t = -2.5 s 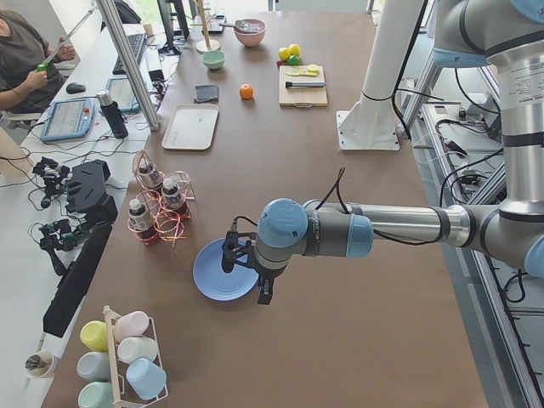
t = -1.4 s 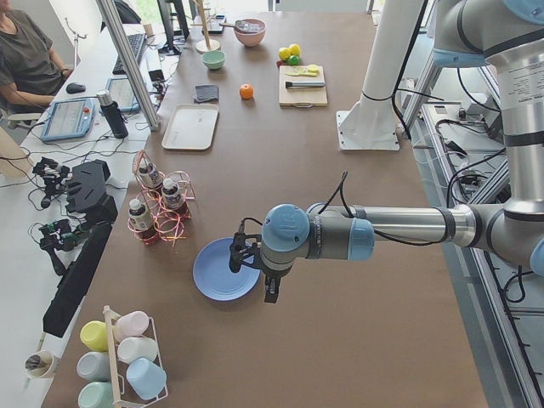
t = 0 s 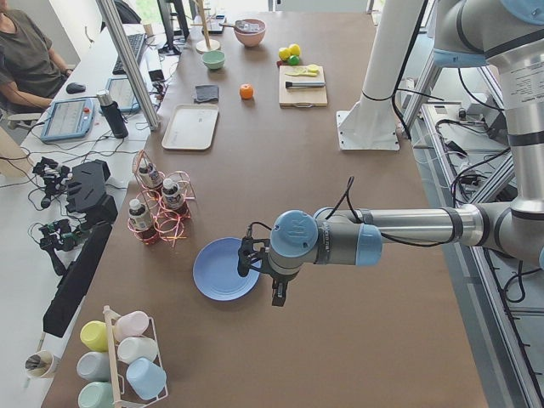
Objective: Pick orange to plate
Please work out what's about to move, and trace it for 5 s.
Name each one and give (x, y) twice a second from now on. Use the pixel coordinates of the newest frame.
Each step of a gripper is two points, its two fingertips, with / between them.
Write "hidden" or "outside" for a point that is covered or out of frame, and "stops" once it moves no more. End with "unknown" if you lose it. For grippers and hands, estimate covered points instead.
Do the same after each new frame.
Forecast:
blue plate: (226, 269) (226, 269) (226, 269) (226, 269) (226, 269) (226, 269) (230, 268) (237, 251) (235, 204) (240, 167) (259, 146)
right gripper: (278, 306)/(278, 301) (269, 317)/(269, 312) (260, 328)/(261, 323) (252, 331)/(253, 326) (243, 325)/(244, 319) (234, 318)/(236, 313) (230, 314)/(232, 309) (233, 296)/(233, 293) (237, 246)/(237, 242) (247, 203)/(247, 200) (268, 176)/(268, 172)
left gripper: outside outside outside outside outside outside outside outside outside (267, 35)/(267, 31) (264, 56)/(264, 52)

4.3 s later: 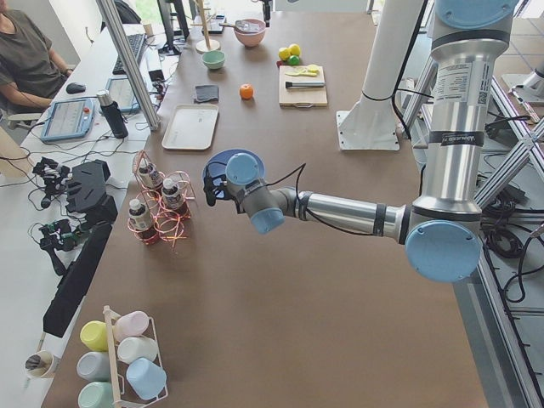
blue plate: (234, 174) (252, 154) (271, 133) (283, 124) (287, 127) stops
orange: (246, 91) (246, 91) (246, 91) (246, 91) (246, 91) (246, 91) (246, 91) (250, 90) (264, 99) (289, 120) (293, 125)
right gripper: (240, 213)/(240, 210) (261, 186)/(261, 182) (282, 158)/(282, 154) (294, 144)/(294, 140) (298, 144)/(298, 140) (299, 145)/(299, 140) (299, 147)/(299, 140) (291, 147)/(291, 141) (278, 153)/(279, 148) (261, 167)/(262, 163) (257, 170)/(258, 166)
left gripper: (268, 27)/(268, 24) (265, 49)/(265, 45) (262, 70)/(262, 66) (257, 84)/(257, 80) (251, 92)/(251, 87) (246, 94)/(247, 89) (243, 95)/(243, 89) (246, 93)/(247, 88) (260, 101)/(261, 96) (286, 122)/(287, 117) (287, 121)/(288, 116)

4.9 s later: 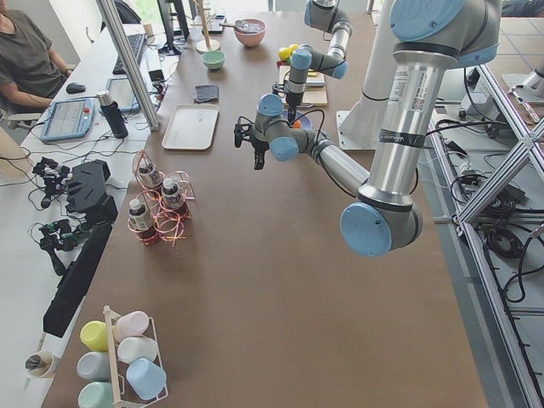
right gripper: (258, 170)/(259, 166) (254, 171)/(255, 167) (250, 174)/(251, 170) (247, 226)/(248, 221) (244, 278)/(245, 272) (242, 316)/(244, 310) (246, 313)/(247, 307) (249, 311)/(251, 305) stops
left gripper: (290, 127)/(291, 122) (280, 105)/(281, 100) (271, 84)/(271, 80) outside outside outside outside outside outside outside outside

